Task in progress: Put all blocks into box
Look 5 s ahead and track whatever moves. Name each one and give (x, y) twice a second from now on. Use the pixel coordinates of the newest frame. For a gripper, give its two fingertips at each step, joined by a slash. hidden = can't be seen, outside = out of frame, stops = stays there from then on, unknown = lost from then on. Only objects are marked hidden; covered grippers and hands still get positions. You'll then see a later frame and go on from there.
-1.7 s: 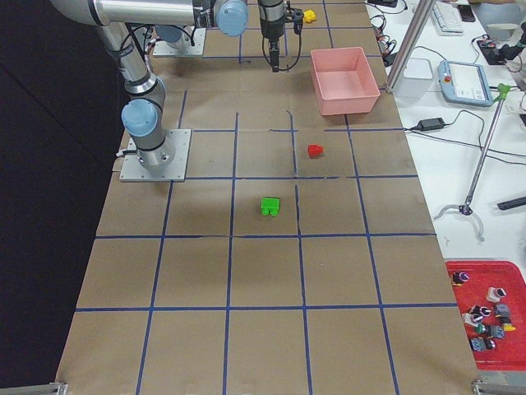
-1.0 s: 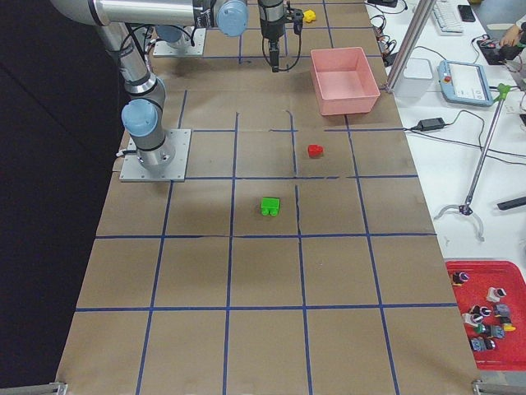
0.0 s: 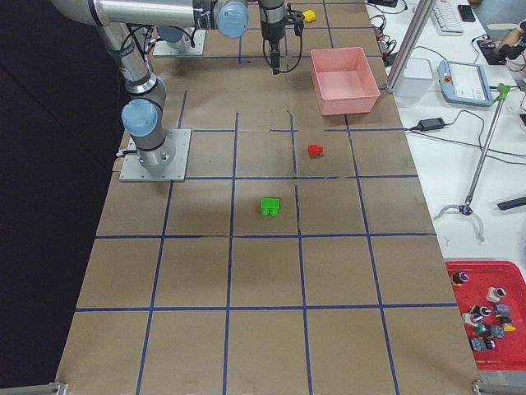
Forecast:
green block: (270, 206) (270, 206) (270, 206) (270, 206) (270, 206) (270, 206) (270, 206) (270, 206) (272, 205) (273, 205) (281, 200)
robot's left gripper: outside outside outside outside outside/(277, 3) (284, 11)/(275, 17) (282, 16)/(273, 22) (280, 18)/(271, 23) (278, 17)/(272, 21) (286, 4)/(281, 8) outside
robot's right gripper: (276, 58)/(277, 74) (274, 63)/(275, 80) (278, 90)/(279, 109) (284, 134)/(286, 154) (280, 176)/(279, 198) (281, 192)/(279, 214) (276, 194)/(276, 215) (274, 196)/(275, 217) (272, 199)/(273, 219) (272, 202)/(273, 216) (285, 198)/(286, 213)

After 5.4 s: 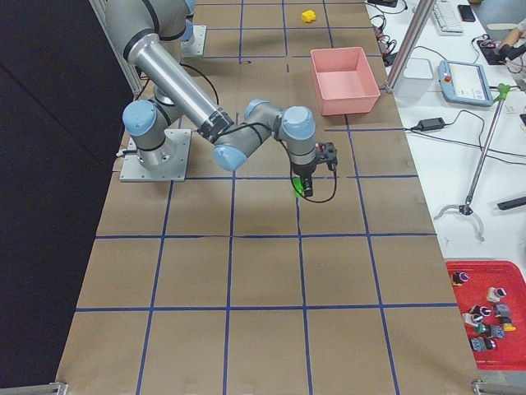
green block: (302, 186) (323, 147) (344, 108) (358, 77) (357, 67) (352, 66) (348, 70) hidden hidden hidden (348, 70)
robot's left gripper: outside (334, 24)/(337, 31) (337, 49)/(342, 56) (340, 39)/(347, 48) (341, 6)/(346, 14) outside outside (310, 1)/(316, 9) (308, 9)/(314, 17) (309, 12)/(315, 20) (310, 14)/(315, 21)
robot's right gripper: (320, 165)/(323, 180) (356, 109)/(362, 123) (361, 79)/(365, 93) (362, 67)/(365, 81) (362, 58)/(363, 68) (356, 60)/(357, 62) (356, 61)/(358, 71) (349, 66)/(353, 84) (333, 106)/(338, 122) (318, 133)/(321, 149) (313, 142)/(316, 158)

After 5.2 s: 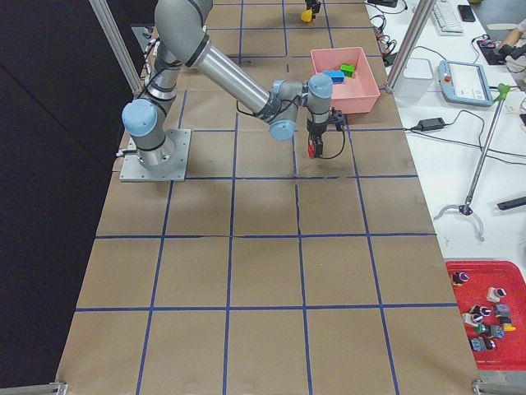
red block: (315, 151) (315, 151) (320, 145) (335, 124) (341, 97) (347, 78) (355, 78) stops
yellow block: (307, 16) (307, 16) (307, 16) hidden hidden (334, 12) hidden hidden hidden (348, 98) (348, 98)
robot's left gripper: (310, 15)/(315, 21) (310, 14)/(314, 20) (314, 2)/(319, 7) outside (337, 5)/(339, 10) (340, 18)/(342, 22) (343, 33)/(346, 38) (344, 58)/(349, 64) (343, 46)/(348, 55) (330, 7)/(332, 17) outside
robot's right gripper: (314, 143)/(317, 159) (315, 146)/(317, 158) (319, 147)/(320, 153) (340, 124)/(341, 130) (344, 85)/(345, 92) (349, 70)/(349, 78) (354, 62)/(356, 81) (355, 77)/(360, 96) (353, 94)/(360, 111) (320, 77)/(325, 93) (288, 60)/(292, 75)

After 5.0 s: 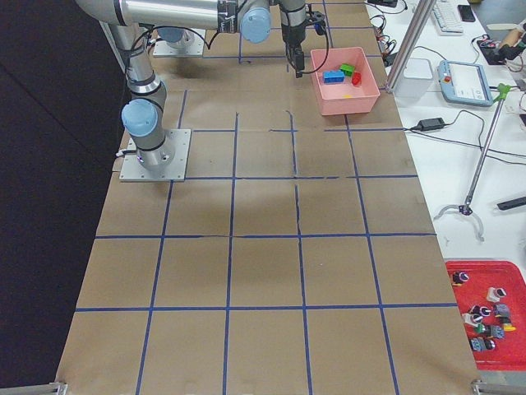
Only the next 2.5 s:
robot's right gripper: (287, 59)/(290, 75) (277, 53)/(280, 69) stops

